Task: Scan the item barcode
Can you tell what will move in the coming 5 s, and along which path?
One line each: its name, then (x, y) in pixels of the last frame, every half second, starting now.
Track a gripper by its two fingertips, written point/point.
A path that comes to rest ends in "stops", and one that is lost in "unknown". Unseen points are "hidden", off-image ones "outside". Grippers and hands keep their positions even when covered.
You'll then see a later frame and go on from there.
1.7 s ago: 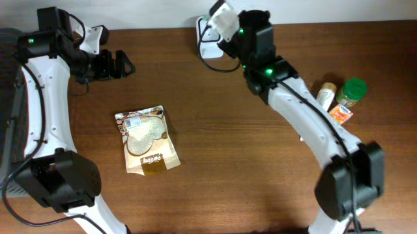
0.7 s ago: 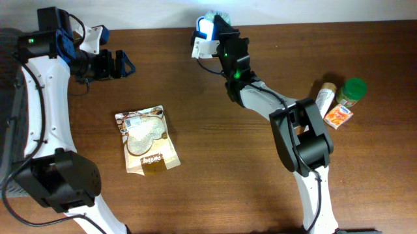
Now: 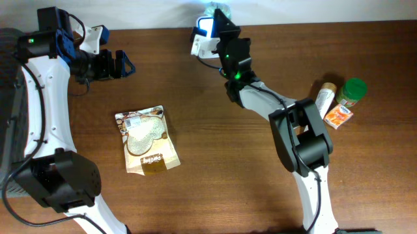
teal wipes packet: (217, 11) (255, 54) (294, 98) (351, 132) (361, 139) (364, 140) stops
beige and brown food pouch: (147, 140) (147, 140) (147, 140) (147, 140) (147, 140) (147, 140) (147, 140) (145, 141) (142, 142) (155, 135) (188, 128)
robot's right gripper: (217, 14)/(217, 14) (228, 6)/(228, 6) (283, 88)/(283, 88) (365, 129)/(365, 129) (363, 121)/(373, 131) (303, 88)/(317, 94) (186, 108)/(197, 106) (162, 125)/(173, 126) (146, 138)/(154, 137) (158, 134)/(158, 134) (203, 118)/(203, 118)

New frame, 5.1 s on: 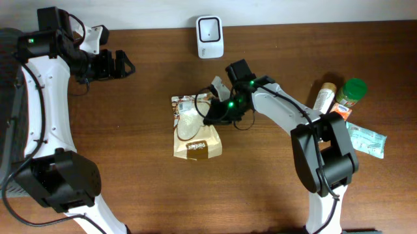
beige and brown food pouch: (195, 127) (195, 126) (192, 125) (180, 129) (183, 131) (199, 122) (198, 130) (197, 139) (197, 140) (197, 140) (208, 138)
robot's left gripper: (106, 74)/(135, 69) (106, 74)/(135, 69) (106, 74)/(135, 69) (106, 74)/(135, 69) (106, 74)/(135, 69) (106, 74)/(135, 69) (106, 74)/(135, 69) (115, 76)/(137, 71) (144, 125)/(144, 125) (158, 150)/(158, 150) (179, 131)/(179, 131)
robot's right gripper: (205, 122)/(205, 122) (201, 114)/(207, 115) (188, 115)/(194, 116) (181, 122)/(182, 122) (184, 123)/(184, 123) (195, 108)/(195, 108) (209, 116)/(209, 116) (220, 113)/(220, 113) (220, 113)/(220, 113) (220, 113)/(220, 113) (218, 116)/(219, 116)

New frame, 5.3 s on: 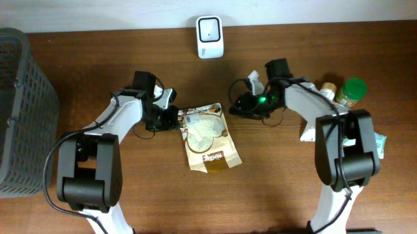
beige and brown food pouch: (208, 138) (208, 138) (208, 138) (200, 139) (206, 132) (214, 117) (237, 95) (230, 74) (230, 34) (236, 24) (232, 34)
robot's left gripper: (178, 125)/(178, 125) (184, 122)/(184, 122) (188, 122)/(188, 122) (183, 120)/(183, 120) (184, 124)/(184, 124) (143, 98)/(152, 96) (128, 100)/(156, 96) stops
robot's right gripper: (230, 111)/(238, 114) (223, 121)/(230, 124) (207, 125)/(214, 128) (193, 131)/(194, 131) (202, 128)/(202, 128) (208, 106)/(208, 106) (238, 85)/(238, 85) (230, 66)/(231, 66) (225, 35)/(225, 35) (232, 20)/(232, 20) (220, 30)/(220, 30)

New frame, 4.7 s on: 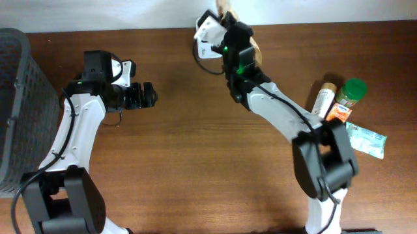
beige and brown food pouch: (238, 29) (228, 38) (225, 30) (227, 29) (228, 28) (233, 24) (250, 86) (266, 117) (270, 124) (270, 124) (291, 126)
robot's right gripper: (227, 18)/(227, 18) (218, 34)/(218, 34) (216, 26)/(216, 26) (222, 24)/(221, 23) (221, 23)/(221, 23) (226, 15)/(226, 14) (239, 72)/(239, 72) (278, 111)/(278, 111) (230, 113)/(252, 108) (222, 121)/(238, 121) (248, 120)/(268, 124)

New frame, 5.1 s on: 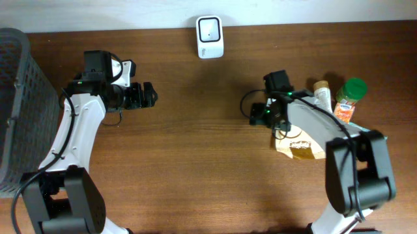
robot's left gripper: (128, 100)/(156, 96) (128, 100)/(156, 96) (128, 100)/(156, 96) (128, 100)/(156, 96) (128, 100)/(156, 96) (128, 100)/(156, 96) (128, 100)/(156, 96) (107, 98)/(141, 97) (102, 137)/(141, 142) (106, 145)/(143, 150) (106, 145)/(143, 150)
robot's right gripper: (254, 119)/(276, 124) (266, 102)/(299, 105) (322, 160)/(369, 160) (293, 136)/(332, 131) (281, 145)/(314, 139) stops

